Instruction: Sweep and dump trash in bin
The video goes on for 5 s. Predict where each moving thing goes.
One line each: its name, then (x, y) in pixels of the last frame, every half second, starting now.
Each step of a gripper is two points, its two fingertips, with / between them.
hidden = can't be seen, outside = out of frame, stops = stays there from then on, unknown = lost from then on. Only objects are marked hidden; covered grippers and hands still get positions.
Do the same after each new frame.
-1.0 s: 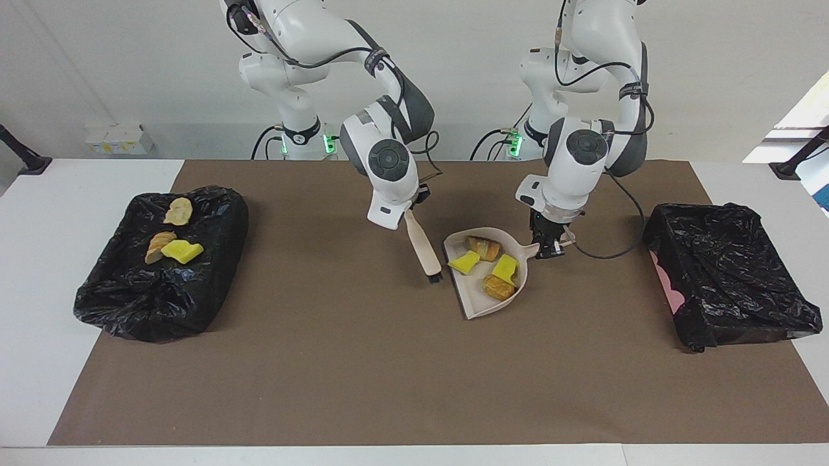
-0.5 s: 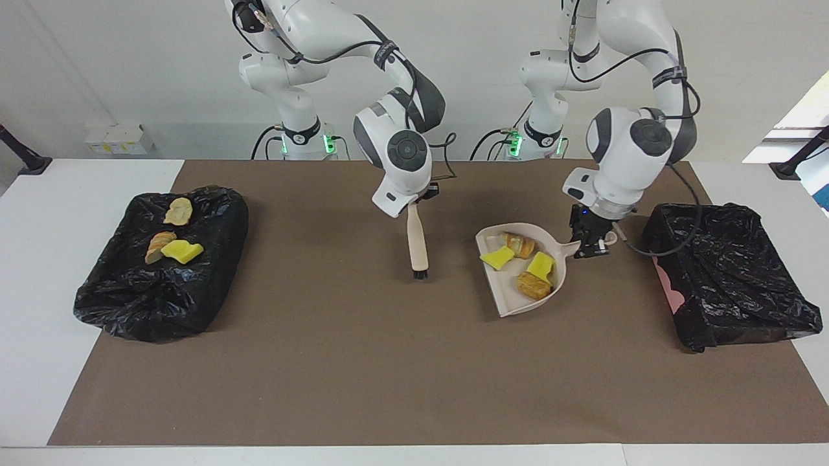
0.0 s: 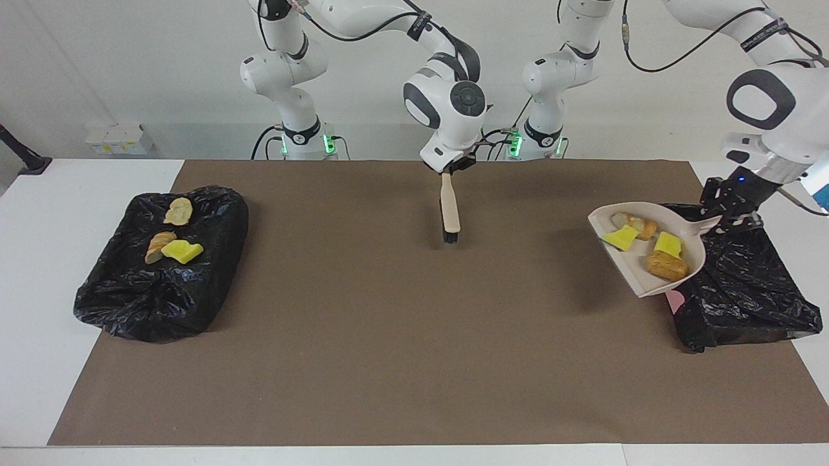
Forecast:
beige dustpan: (652, 246) (729, 249) (770, 256) (791, 256) (805, 250) (813, 245) (790, 250) (719, 271) (643, 303) (582, 319) (523, 310)
small yellow sponge piece: (620, 237) (695, 242) (725, 251) (717, 258) (724, 261) (723, 261) (723, 261) hidden (723, 261) stops
notched yellow sponge piece: (667, 245) (747, 244) (791, 250) (805, 253) (794, 256) (783, 264) (769, 282) stops
brown oval bread roll: (666, 265) (751, 266) (782, 273) (746, 279) (732, 291) (732, 291) (732, 291) hidden (732, 291) stops
striped croissant piece: (635, 225) (708, 228) (750, 236) (762, 238) (757, 242) (738, 250) (745, 256) stops
robot's left gripper: (698, 226)/(707, 236) (783, 220)/(795, 230) outside outside outside outside outside (778, 224)/(791, 233) (673, 258)/(686, 267) (597, 266)/(611, 271) (526, 257)/(539, 260)
robot's right gripper: (440, 173)/(449, 173) (446, 173)/(454, 173) (435, 175)/(458, 175) (390, 191)/(426, 190) (333, 212)/(373, 209) (294, 223)/(335, 219) (278, 226)/(319, 224) (222, 232)/(264, 234) (191, 204)/(235, 207) (185, 193)/(228, 197) (174, 192)/(220, 196)

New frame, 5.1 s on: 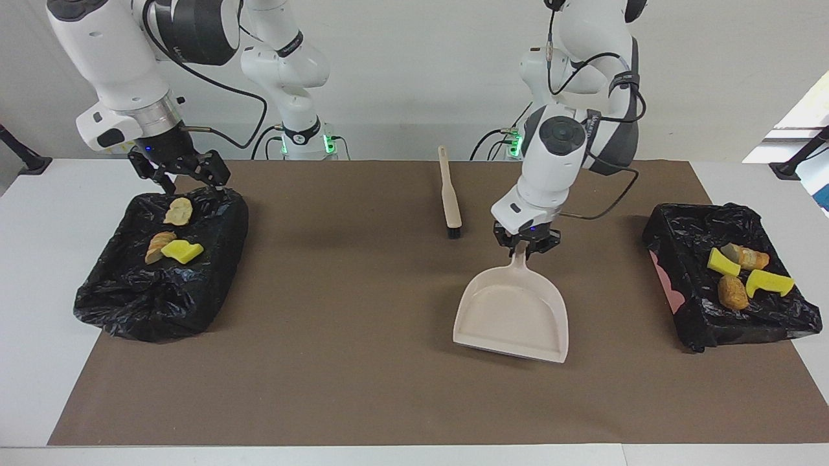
beige dustpan: (512, 308) (476, 302) (469, 303) stops
robot's left gripper: (513, 255)/(526, 257) (469, 253)/(482, 254) (460, 255)/(472, 255) (457, 257)/(469, 258) (457, 257)/(469, 258) (451, 255)/(482, 257) (496, 235)/(535, 238) (584, 192)/(631, 198) (637, 150)/(689, 157) (640, 145)/(692, 152) (638, 143)/(689, 151)
robot's right gripper: (174, 193)/(220, 197) (177, 193)/(222, 197) (179, 193)/(225, 196) (179, 193)/(225, 196) (179, 193)/(225, 196) (179, 193)/(225, 196) (180, 193)/(225, 197) (182, 190)/(228, 193) (187, 182)/(232, 185) stops

